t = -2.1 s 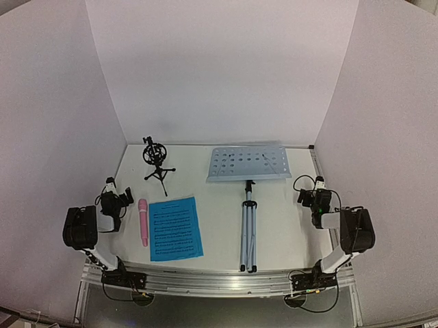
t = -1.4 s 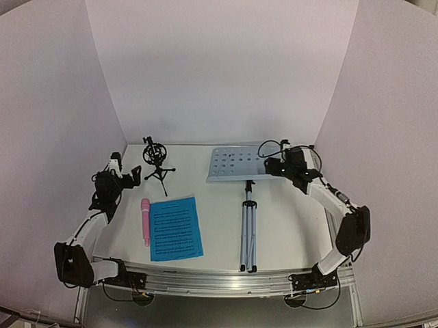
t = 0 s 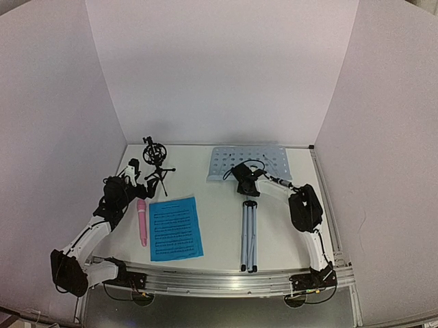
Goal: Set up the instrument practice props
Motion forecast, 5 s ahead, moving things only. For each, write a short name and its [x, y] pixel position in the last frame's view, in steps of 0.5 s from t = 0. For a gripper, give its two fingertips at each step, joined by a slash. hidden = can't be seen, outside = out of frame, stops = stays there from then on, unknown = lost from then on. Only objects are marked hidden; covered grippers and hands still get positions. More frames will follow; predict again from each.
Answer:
light blue music stand: [248, 186] [249, 186] [249, 185] [243, 165] [235, 132] [242, 107] [242, 108] [243, 112] [242, 118] stops
left gripper: [158, 178]/[149, 180] [158, 178]/[149, 180] [158, 178]/[150, 180] [168, 179]/[157, 175] [186, 180]/[173, 166] [218, 175]/[209, 161] [233, 164]/[226, 155] [234, 165]/[230, 162] [234, 169]/[231, 166] stops
right gripper: [242, 195]/[255, 195] [244, 201]/[254, 201] [244, 202]/[253, 203] [238, 187]/[247, 187] [230, 163]/[239, 162] [230, 146]/[239, 146] [229, 149]/[238, 149] [230, 151]/[239, 151] [231, 154]/[239, 154] [233, 164]/[241, 162] [236, 175]/[242, 172]

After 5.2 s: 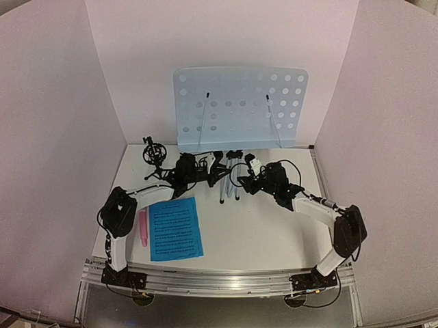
light blue music stand: [240, 121] [237, 120] [233, 117] [233, 118] [238, 125] [245, 132] [247, 135] [249, 135] [251, 137] stops
left gripper: [231, 171]/[229, 169] [231, 170]/[230, 168] [229, 168]/[228, 166] [229, 171]/[228, 169] [232, 179]/[230, 177] [233, 187]/[232, 185] [232, 191]/[232, 189] stops
right gripper: [237, 179]/[243, 175] [233, 177]/[240, 171] [232, 173]/[236, 169] [236, 176]/[238, 174] [244, 185]/[246, 183] [250, 195]/[252, 193] [252, 198]/[254, 196] [254, 200]/[256, 198] stops

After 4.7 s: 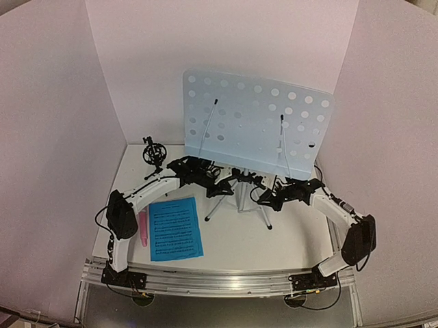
light blue music stand: [254, 137] [253, 135] [256, 129] [261, 124] [260, 124] [259, 124] [259, 123] [260, 124] [258, 125] [254, 127] [252, 128]
left gripper: [234, 193]/[233, 191] [233, 193]/[232, 191] [230, 187]/[229, 181] [235, 173]/[232, 162] [251, 160]/[245, 151] [255, 155]/[251, 151] [259, 156]/[257, 152] [258, 155]/[256, 153] [256, 157]/[254, 155] [253, 158]/[252, 156] [252, 159]/[251, 157]
right gripper: [257, 202]/[259, 200] [256, 201]/[258, 199] [260, 196]/[262, 194] [264, 191]/[266, 189] [262, 191]/[264, 189] [262, 191]/[264, 189] [262, 192]/[264, 190] [259, 196]/[262, 193] [261, 190]/[267, 185] [259, 176]/[267, 170] [255, 170]/[261, 164]

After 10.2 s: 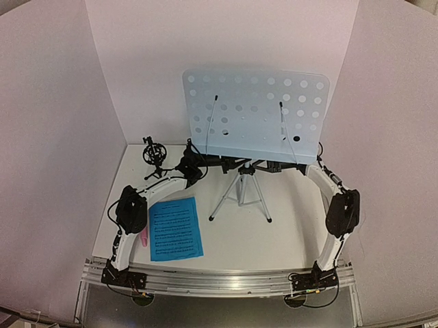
right gripper: [253, 167]/[253, 164] [253, 166]/[253, 164] [253, 170]/[253, 166] [255, 170]/[256, 160] [268, 163]/[272, 156] [260, 173]/[265, 161] [254, 172]/[257, 161] [250, 170]/[253, 162] [249, 169]/[251, 164] [247, 169]/[250, 165] [248, 171]/[251, 167]

